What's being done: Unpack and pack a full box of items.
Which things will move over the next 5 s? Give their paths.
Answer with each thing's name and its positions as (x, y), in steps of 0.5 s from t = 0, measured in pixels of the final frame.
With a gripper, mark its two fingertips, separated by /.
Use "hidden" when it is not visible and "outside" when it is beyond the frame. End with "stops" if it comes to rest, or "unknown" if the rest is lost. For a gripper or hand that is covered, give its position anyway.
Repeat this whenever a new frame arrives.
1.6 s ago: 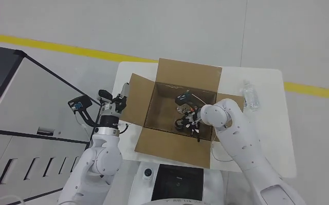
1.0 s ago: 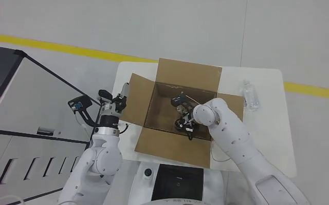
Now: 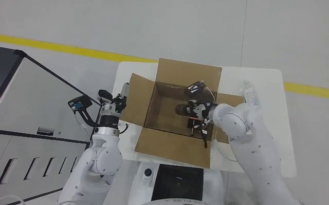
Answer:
dark cylindrical sleeve: (182, 110) (205, 113) (227, 115) (249, 118) (250, 122) (254, 123) (254, 123) (253, 124) (253, 124) hidden (253, 124)
robot's right gripper: (186, 107)/(187, 107) (253, 109)/(254, 109) (240, 118)/(241, 118) (251, 119)/(252, 119) (254, 123)/(255, 123) (258, 124)/(258, 124) (253, 121)/(267, 126) (266, 112)/(281, 117) (226, 94)/(241, 89) (195, 106)/(222, 94) (182, 111)/(193, 103)

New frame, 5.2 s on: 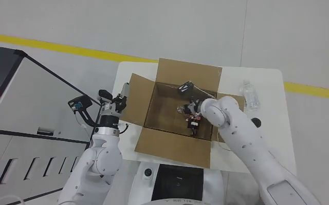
round metal flange: (182, 109) (178, 109) (175, 108) (170, 109) (168, 109) (167, 109) (165, 110) (163, 110) (163, 110) (162, 111) (161, 112)
robot's right gripper: (179, 109)/(189, 102) (174, 108)/(183, 102) (180, 105)/(181, 104) (178, 102)/(178, 102) (167, 112)/(170, 110) (162, 111)/(166, 109) (159, 111)/(164, 110) (155, 112)/(166, 109) (155, 112)/(166, 109) (152, 114)/(168, 108) (150, 116)/(173, 109)

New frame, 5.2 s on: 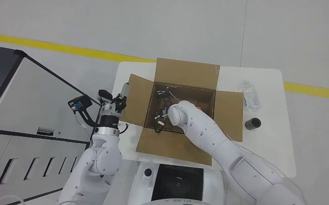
round metal flange: (161, 112) (161, 112) (162, 112) (167, 110) (183, 109) (210, 115) (238, 121) (262, 128) (278, 132) (284, 136) (281, 136)
robot's right gripper: (154, 114)/(173, 109) (162, 112)/(168, 111) (164, 111)/(167, 110) (164, 109)/(167, 108) (183, 107)/(187, 107) (238, 117)/(242, 118) (244, 120)/(248, 121) (272, 129)/(275, 131) (282, 131)/(285, 133) (282, 131)/(285, 133) (259, 137)/(261, 138)

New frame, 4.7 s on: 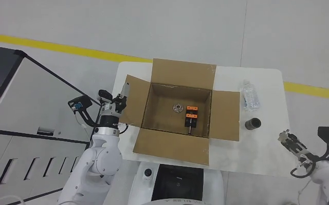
round metal flange: (283, 136) (280, 137) (277, 137) (270, 135) (263, 133) (257, 131) (256, 131) (256, 131) (256, 131) (256, 131) hidden
robot's right gripper: (280, 133)/(282, 135) (263, 133)/(265, 135) (274, 133)/(275, 135) (262, 129)/(263, 131) (259, 129)/(260, 131) (258, 127)/(262, 134) (288, 121)/(288, 128) (241, 115)/(241, 114) (236, 117)/(238, 117) (173, 99)/(180, 92) (152, 108)/(168, 87)

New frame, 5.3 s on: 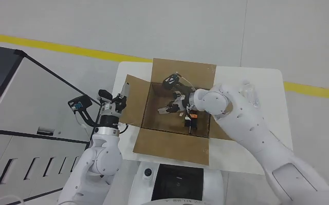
robot's right gripper: (157, 113)/(175, 97) (158, 113)/(176, 98) (158, 113)/(176, 98) (158, 113)/(176, 98) (159, 111)/(173, 100) (173, 107)/(177, 103) (170, 116)/(185, 98) (166, 119)/(177, 102) (171, 115)/(183, 99) (171, 113)/(178, 104) (170, 113)/(176, 104)

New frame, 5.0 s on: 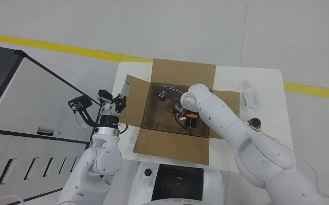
round metal flange: (178, 108) (178, 108) (178, 108) (177, 108) (175, 107) (180, 108) (175, 115) (173, 116) (172, 117) stops
robot's right gripper: (170, 113)/(176, 104) (171, 114)/(176, 106) (174, 114)/(177, 110) (172, 114)/(175, 109) (170, 109)/(172, 104) (173, 106)/(176, 101) (186, 105)/(186, 105) (172, 116)/(172, 116) (166, 121)/(171, 111) stops

